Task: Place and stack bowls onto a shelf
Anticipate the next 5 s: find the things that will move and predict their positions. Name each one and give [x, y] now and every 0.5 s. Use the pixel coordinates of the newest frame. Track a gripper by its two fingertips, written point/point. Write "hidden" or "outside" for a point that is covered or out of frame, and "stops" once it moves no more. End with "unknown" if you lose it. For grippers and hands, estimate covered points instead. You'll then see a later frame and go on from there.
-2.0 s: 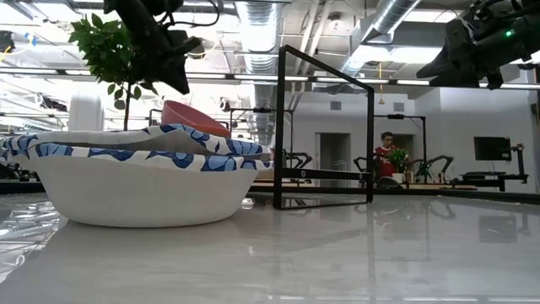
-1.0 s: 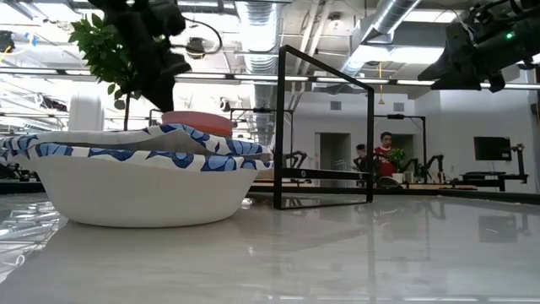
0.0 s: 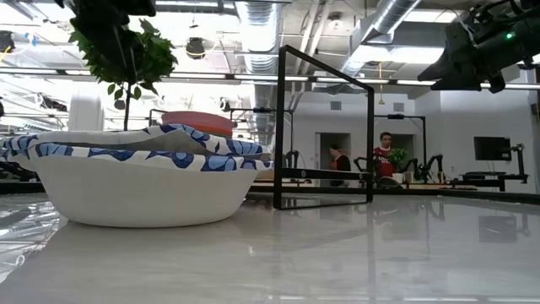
blue-gray bowl: hidden hidden hidden hidden [122, 139] [155, 117] [187, 95] [204, 98] [204, 102] [204, 107] [206, 113]
robot's left gripper: [136, 79]/[126, 71] [113, 133]/[101, 133] [111, 147]/[99, 149] [98, 169]/[89, 171] [123, 138]/[123, 138] [129, 77]/[129, 77] [185, 61]/[185, 61] [195, 98]/[195, 98] [193, 100]/[193, 100] [193, 100]/[193, 100] [189, 114]/[189, 114]

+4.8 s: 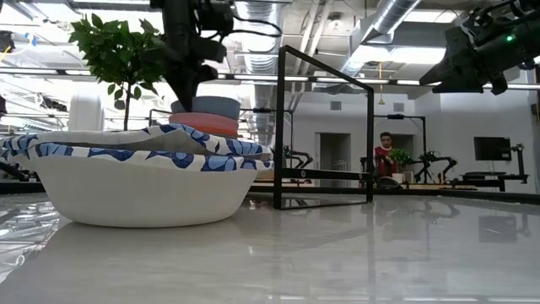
robot's left gripper: [190, 111]/[190, 111] [190, 111]/[190, 111] [190, 105]/[184, 105] [190, 105]/[183, 105] [211, 75]/[210, 75] [211, 96]/[211, 96] [186, 43]/[184, 40] [168, 98]/[150, 85] [192, 112]/[174, 99] [150, 115]/[122, 97] [117, 86]/[64, 72]
robot's right gripper: [419, 82]/[432, 91] [419, 82]/[432, 91] [420, 84]/[433, 92] [420, 84]/[433, 92] [420, 85]/[433, 94] [422, 89]/[435, 97] [422, 89]/[435, 97] [423, 91]/[436, 98] stops

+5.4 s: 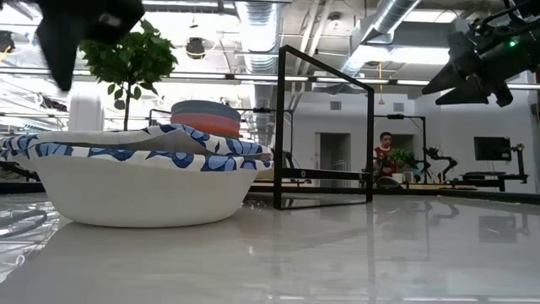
blue-patterned paper bowl with bent rim: [139, 169] [139, 169] [139, 169] [155, 170] [173, 171] [191, 172] stops
blue-patterned paper bowl: [143, 183] [143, 183] [143, 183] [159, 184] [177, 185] [194, 186] stops
robot's left gripper: [65, 92]/outside [75, 124]/outside [63, 137]/outside [83, 138]/[18, 144] [99, 140]/[47, 145] [89, 143]/[84, 144] [93, 140]/[93, 140] [140, 102]/[122, 102] [234, 57]/[224, 49] [256, 80]/[249, 76] [181, 93]/[160, 82]
robot's right gripper: [422, 91]/[435, 103] [422, 92]/[435, 103] [422, 92]/[435, 103] [423, 93]/[436, 104] [423, 94]/[436, 105] [423, 94]/[436, 105] [423, 94]/[436, 105] [423, 94]/[436, 105] [423, 93]/[436, 105] [429, 105]/[444, 116] [430, 106]/[444, 117]

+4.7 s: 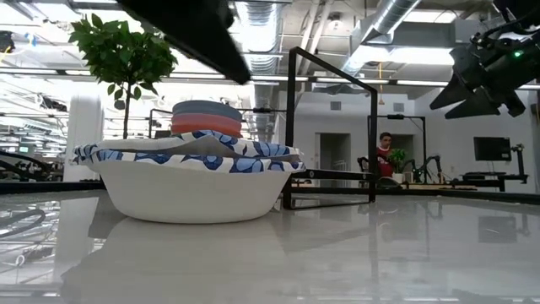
robot's left gripper: [248, 76]/[241, 68] [206, 85]/[191, 78] [225, 86]/[216, 83] [239, 106]/[233, 107] [241, 39]/[230, 17] [252, 46]/[245, 30] [246, 70]/[240, 54] [238, 89]/[231, 78] [276, 66]/[280, 45] [263, 85]/[270, 42] [227, 97]/[221, 75]

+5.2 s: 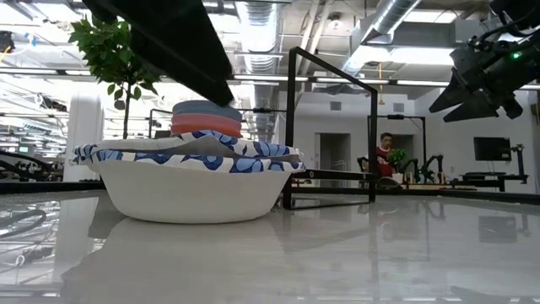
blue-patterned paper bowl with bent rim: [189, 171] [189, 171] [188, 172] [189, 170] [198, 114] [210, 48] [223, 13] [252, 44] [268, 99] [273, 134] [272, 149]
blue-patterned paper bowl: [194, 186] [194, 186] [192, 186] [193, 185] [197, 187] [189, 187] [176, 186] stops
robot's left gripper: [230, 104]/[225, 83] [229, 130]/[226, 116] [219, 142]/[217, 137] [207, 153]/[206, 152] [224, 55]/[224, 55] outside outside [270, 7]/[270, 7] [282, 74]/[282, 74] [283, 116]/[283, 116] [284, 129]/[284, 129]

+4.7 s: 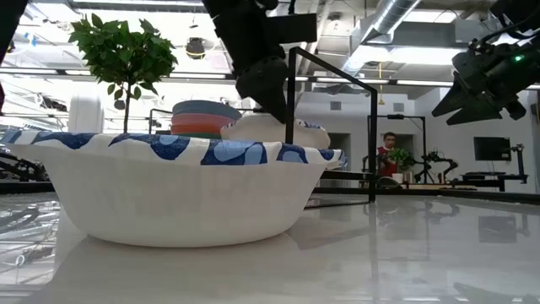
blue-patterned paper bowl with bent rim: [275, 143] [270, 154] [271, 162] stops
robot's left gripper: [288, 120]/[288, 120] [284, 130]/[284, 131] [284, 108]/[287, 112] [198, 69]/[200, 68] [108, 14]/[109, 4] outside [109, 82]/[119, 66] [159, 111]/[171, 87] [174, 99]/[186, 68] [148, 112]/[158, 96] [128, 163]/[147, 138]

